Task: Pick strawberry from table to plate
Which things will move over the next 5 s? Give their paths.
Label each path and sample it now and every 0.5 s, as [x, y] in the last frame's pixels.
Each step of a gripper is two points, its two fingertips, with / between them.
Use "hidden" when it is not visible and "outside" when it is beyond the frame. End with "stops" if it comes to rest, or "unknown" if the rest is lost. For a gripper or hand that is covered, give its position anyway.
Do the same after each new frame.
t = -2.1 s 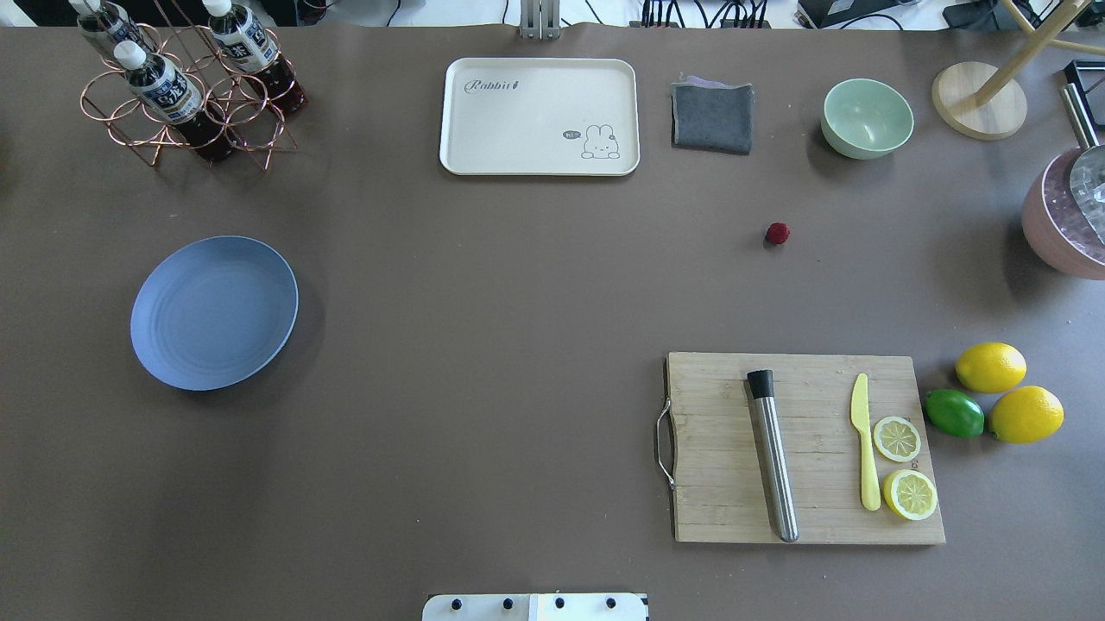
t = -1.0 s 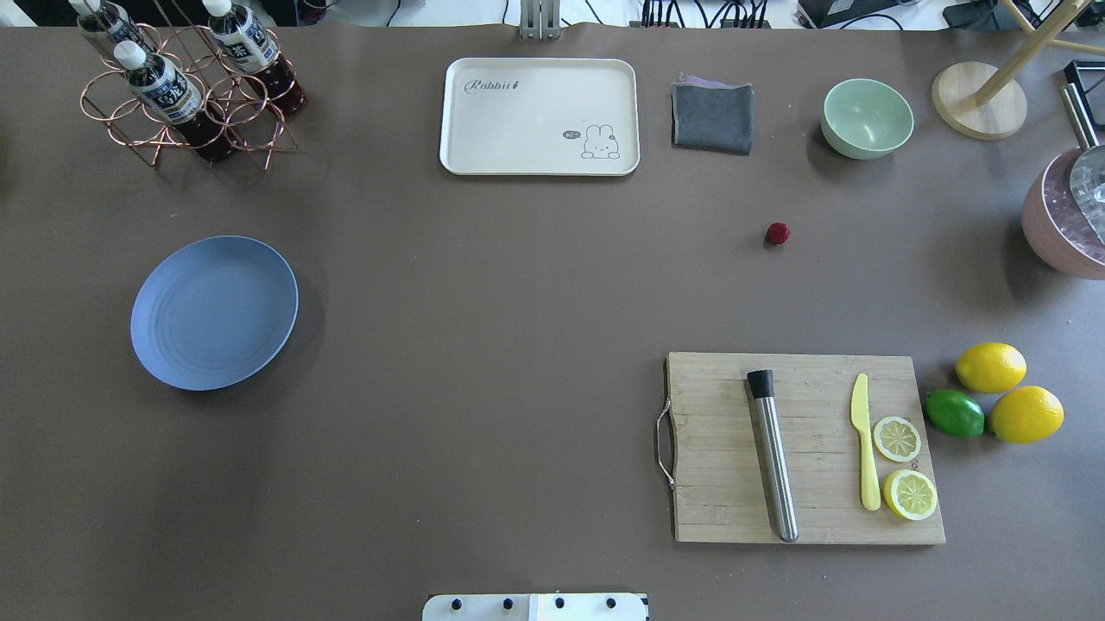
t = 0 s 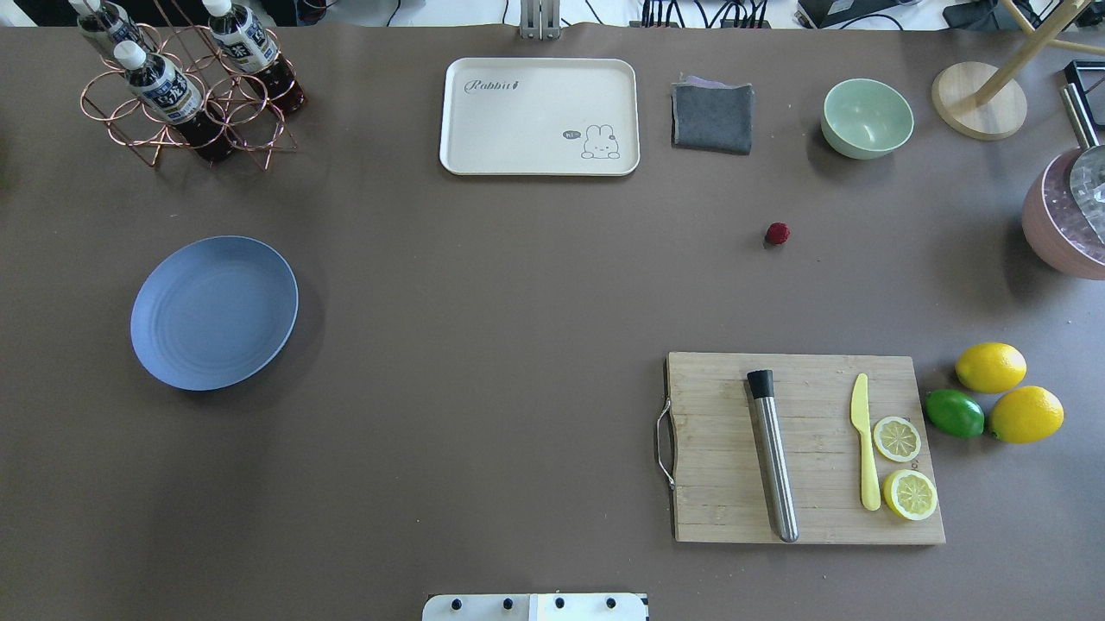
robot's left gripper: outside outside outside outside outside outside outside outside [10, 236]/[63, 243] [101, 274]/[153, 280] [118, 280]/[166, 286]
robot's right gripper: outside outside outside outside outside outside outside outside [1049, 183]/outside [1024, 187]/[1088, 191] [1013, 187]/[1076, 191]

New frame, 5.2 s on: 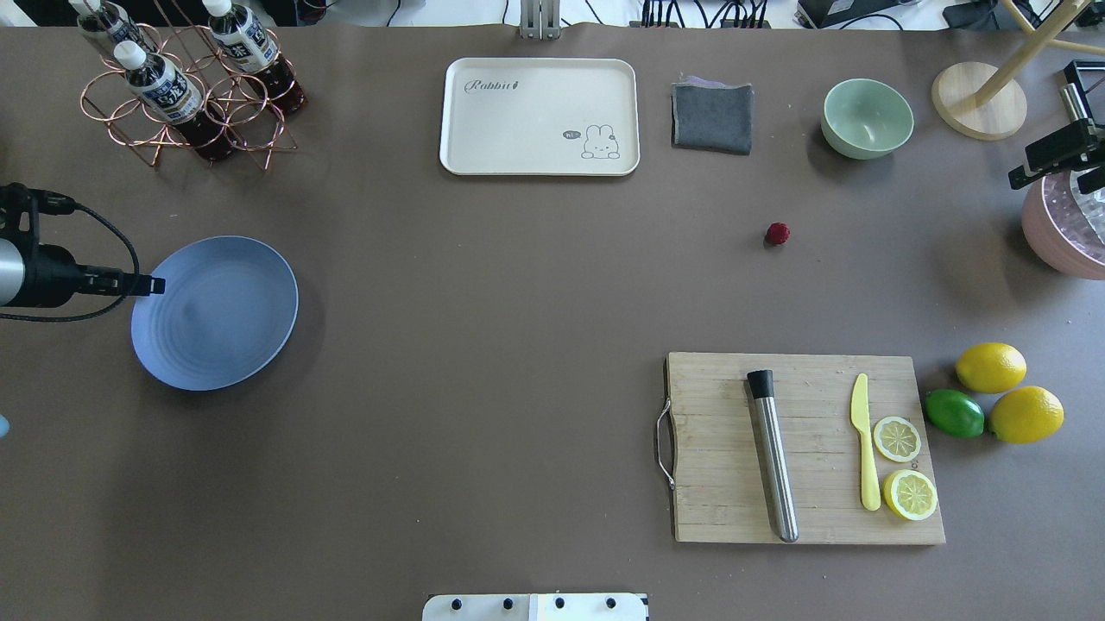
blue plate: [214, 312] [215, 313] [224, 315] [244, 257] [351, 239] [464, 274] [546, 328] [566, 377] stops
robot's left gripper: [129, 282]/[166, 287] [152, 294]/[173, 297] [166, 302]/[168, 302] [174, 247]/[176, 247] [275, 232]/[277, 231] [395, 262]/[397, 261] [472, 332]/[475, 332] [486, 372]/[489, 372] [484, 374]/[487, 374] [484, 372]/[487, 372] [476, 367]/[492, 366]
robot's right gripper: [1012, 187]/[1076, 191] [1011, 184]/[1074, 191] [1008, 180]/[1072, 187] [980, 164]/[1044, 173] [902, 169]/[969, 177] [832, 174]/[897, 178] [805, 190]/[865, 191] [786, 207]/[845, 208] [764, 217]/[823, 218] [759, 222]/[817, 222] [758, 226]/[816, 226]

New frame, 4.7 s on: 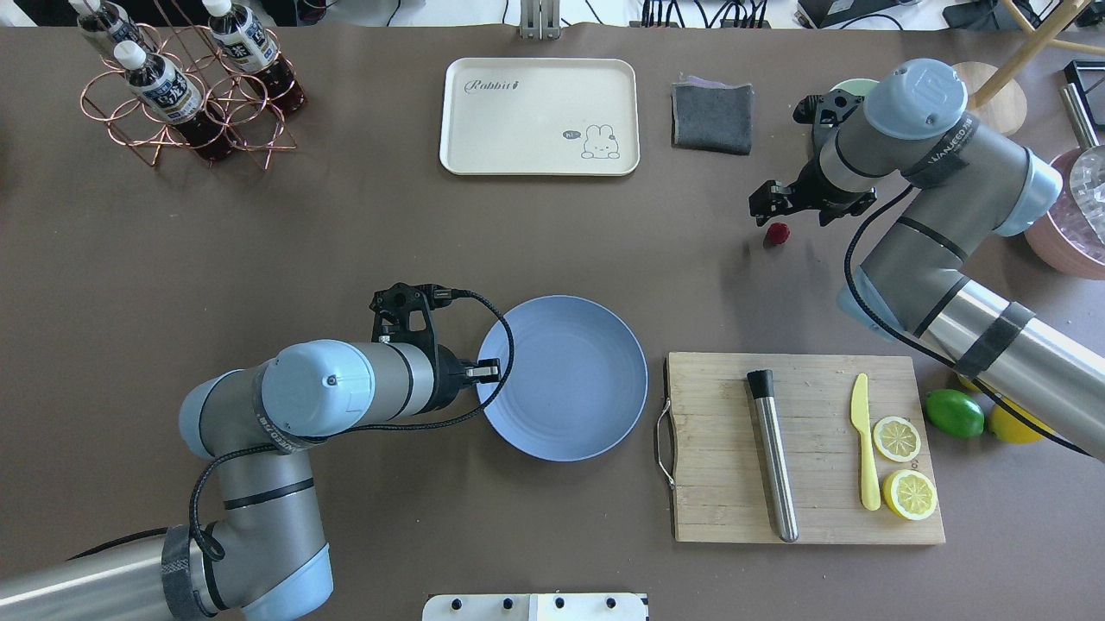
red strawberry: [777, 233] [777, 233] [778, 232] [780, 226] [762, 214] [715, 236] [649, 269] hidden hidden hidden hidden
robot's left gripper: [484, 371]/[486, 371] [464, 366]/[499, 362] [447, 365]/[506, 359] [449, 359]/[508, 354] [416, 297]/[477, 295] [361, 237]/[422, 253] [277, 225]/[336, 242] [140, 253]/[194, 274] [33, 266]/[88, 292] outside outside
robot's right gripper: [759, 223]/[816, 223] [757, 228]/[814, 228] [752, 234]/[807, 235] [767, 233]/[788, 233] [759, 203]/[780, 204] [721, 217]/[743, 219] [636, 270]/[658, 271] [558, 326]/[582, 327] [549, 345]/[572, 345] [553, 354]/[576, 352] [556, 368]/[579, 367]

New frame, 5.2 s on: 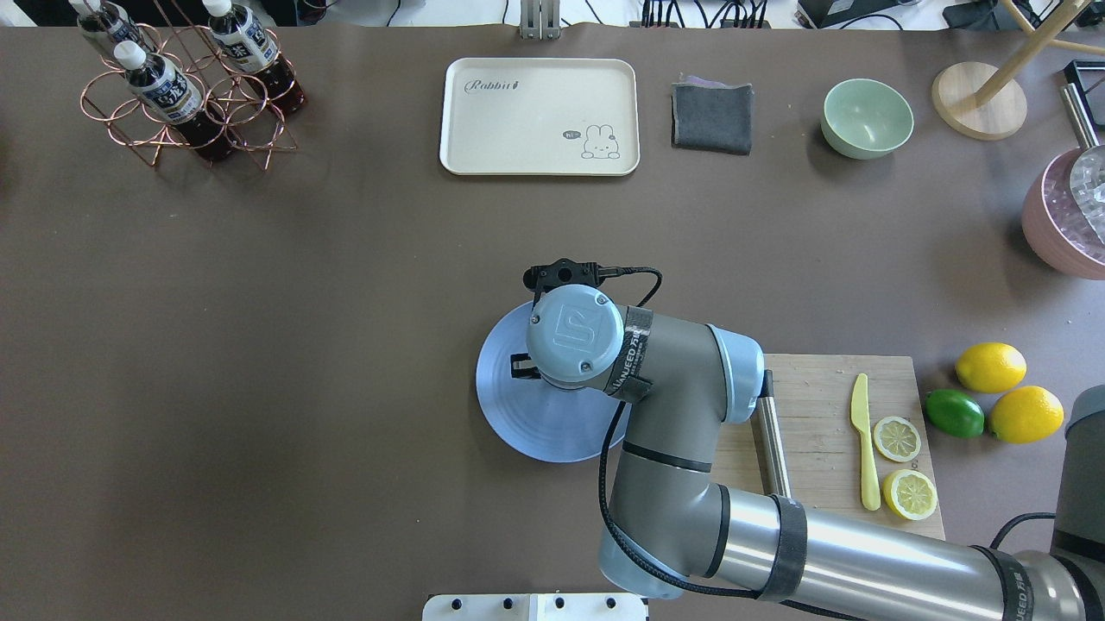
robot's right gripper: [554, 373]/[576, 371] [537, 377]/[586, 374] [549, 331]/[618, 330] [708, 245]/[778, 235] [945, 199]/[1013, 186] outside outside outside stops

